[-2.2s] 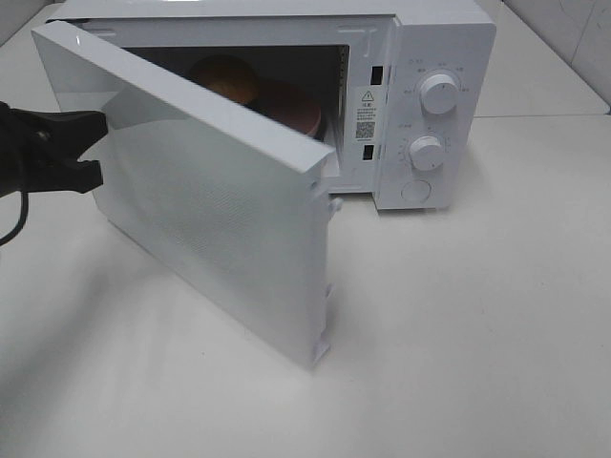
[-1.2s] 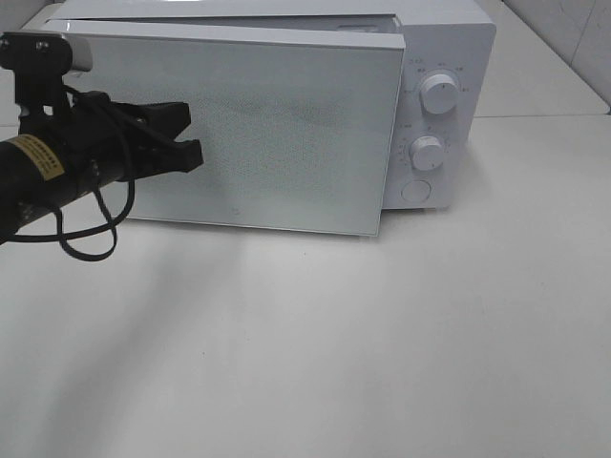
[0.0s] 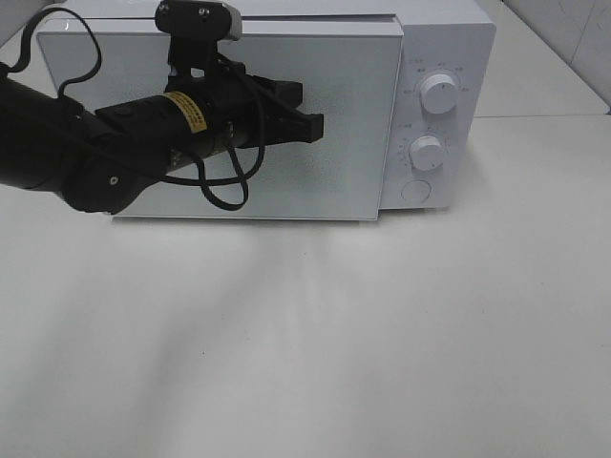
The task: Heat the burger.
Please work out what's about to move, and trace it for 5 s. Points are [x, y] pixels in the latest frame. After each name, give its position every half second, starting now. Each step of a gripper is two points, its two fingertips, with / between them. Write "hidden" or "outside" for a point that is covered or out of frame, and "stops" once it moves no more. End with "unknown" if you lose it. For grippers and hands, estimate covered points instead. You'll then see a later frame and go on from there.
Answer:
left gripper: [302, 96]/[299, 88] [331, 94]/[328, 85] [346, 84]/[339, 76] [349, 87]/[330, 100] [338, 122]/[280, 143] [268, 208]/[161, 179] [182, 282]/[75, 244] [96, 229]/[0, 193] outside outside outside

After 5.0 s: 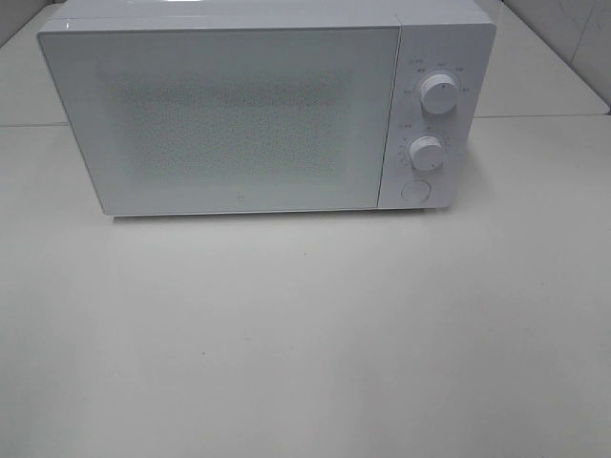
right gripper: outside outside outside outside outside outside outside outside [578, 79]/[609, 79] [570, 102]/[609, 103] [567, 126]/[609, 128]

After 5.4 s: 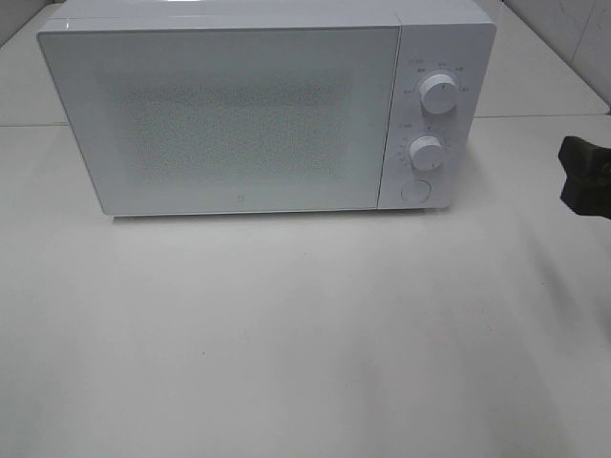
right gripper: [564, 146]/[609, 149] [533, 144]/[589, 155] [497, 143]/[560, 156] [455, 142]/[518, 152] [426, 143]/[489, 150] [405, 147]/[469, 151] [389, 150]/[454, 151] [392, 151]/[448, 152] [405, 150]/[443, 154] [409, 147]/[442, 158] [415, 140]/[437, 165]

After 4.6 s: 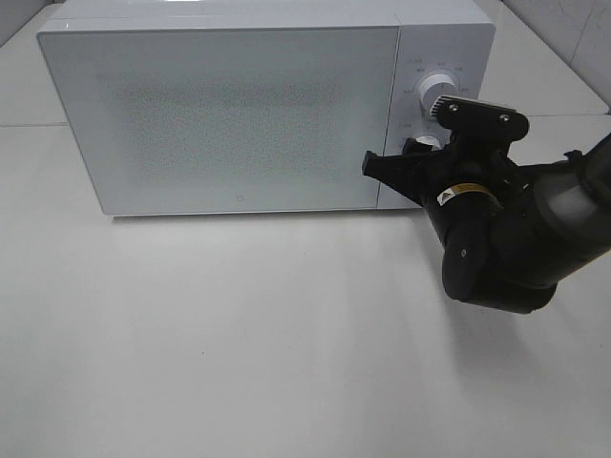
right gripper: [410, 146]/[442, 158] [417, 139]/[436, 166] [422, 137]/[428, 169] [425, 136]/[425, 170] [425, 136]/[422, 173] [419, 136]/[415, 182] [412, 136]/[410, 192] [411, 133]/[417, 198] [418, 123]/[428, 192] [412, 99]/[443, 149] [391, 146]/[428, 120]

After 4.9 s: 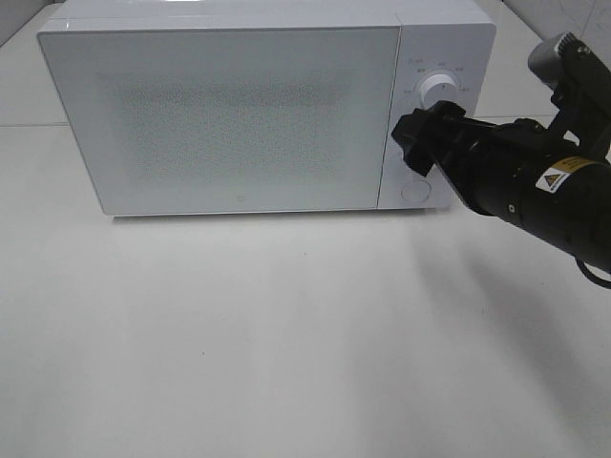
right gripper: [396, 136]/[434, 112] [371, 185]/[405, 156] [411, 234]/[434, 178] [504, 233]/[535, 172] outside outside outside outside outside outside outside

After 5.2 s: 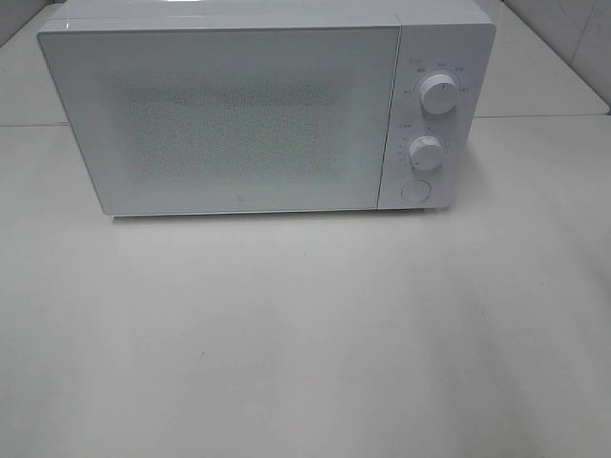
right gripper: outside [591, 130]/[594, 139] [566, 162]/[567, 171] [512, 210]/[512, 218] [463, 205]/[463, 213] [434, 192]/[434, 201] [421, 188]/[421, 196] [414, 186]/[414, 193] stops

